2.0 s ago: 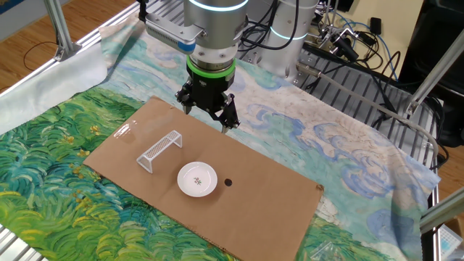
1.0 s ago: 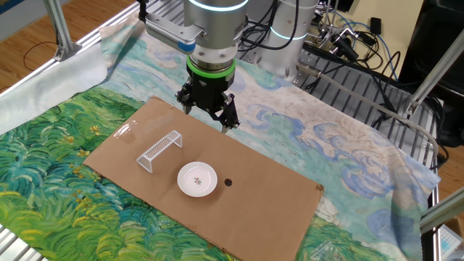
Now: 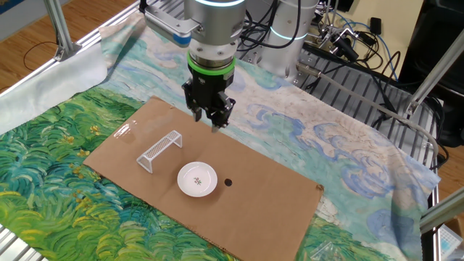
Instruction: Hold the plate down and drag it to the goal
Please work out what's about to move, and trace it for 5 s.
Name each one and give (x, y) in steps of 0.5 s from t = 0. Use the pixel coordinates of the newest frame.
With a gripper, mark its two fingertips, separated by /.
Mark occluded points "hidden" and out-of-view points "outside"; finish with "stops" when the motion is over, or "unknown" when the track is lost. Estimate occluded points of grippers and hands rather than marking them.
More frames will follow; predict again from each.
gripper: (216, 128)/(200, 118) (208, 125)/(207, 124) (209, 127)/(209, 127) (211, 135)/(211, 135) (212, 144)/(212, 144) (208, 156)/(208, 156) (206, 161)/(206, 161) (205, 165)/(205, 165) (203, 169)/(203, 169) (202, 173)/(202, 173) (202, 176)/(202, 176)

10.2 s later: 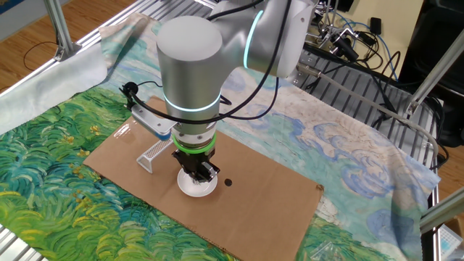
gripper: (199, 181)/(199, 181) (198, 181)/(198, 181) (197, 181)/(197, 181) (196, 181)/(196, 181) (194, 180)/(194, 180) (192, 178)/(192, 178) (190, 177)/(190, 177) (187, 174)/(187, 174) (186, 174)/(186, 174) (187, 175)/(187, 175) (191, 175)/(191, 175)

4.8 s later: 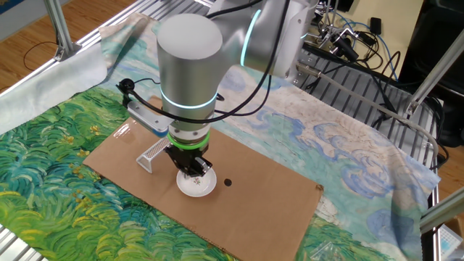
gripper: (189, 175)/(189, 175) (194, 176)/(194, 176) (201, 180)/(201, 180) (203, 182)/(203, 182) (203, 182)/(203, 182) (203, 182)/(203, 182) (205, 183)/(201, 180) (209, 186)/(195, 175) (210, 187)/(192, 174) (209, 187)/(191, 174) (206, 185)/(189, 172)

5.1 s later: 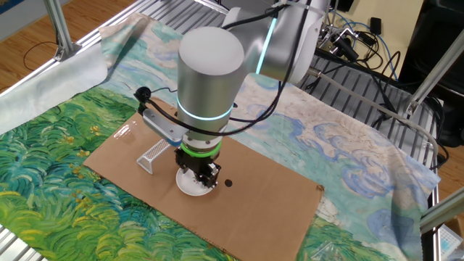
small white plate with floral motif: (196, 178) (194, 177) (191, 174) (189, 173) stops
gripper: (206, 185)/(188, 172) (202, 183)/(185, 170) (200, 181)/(183, 168) (198, 180)/(180, 167) (195, 177)/(178, 165) (195, 176)/(177, 164) (195, 177)/(177, 164) (194, 176)/(177, 163) (192, 175)/(180, 166) (188, 171)/(184, 169) (185, 169)/(185, 169)

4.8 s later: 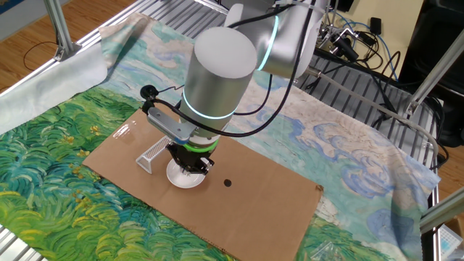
gripper: (185, 170)/(185, 170) (183, 169)/(183, 169) (182, 166)/(182, 166) (180, 166)/(180, 166) (179, 166)/(179, 166) (177, 165)/(177, 165) (177, 164)/(177, 164) (175, 163)/(175, 163) stops

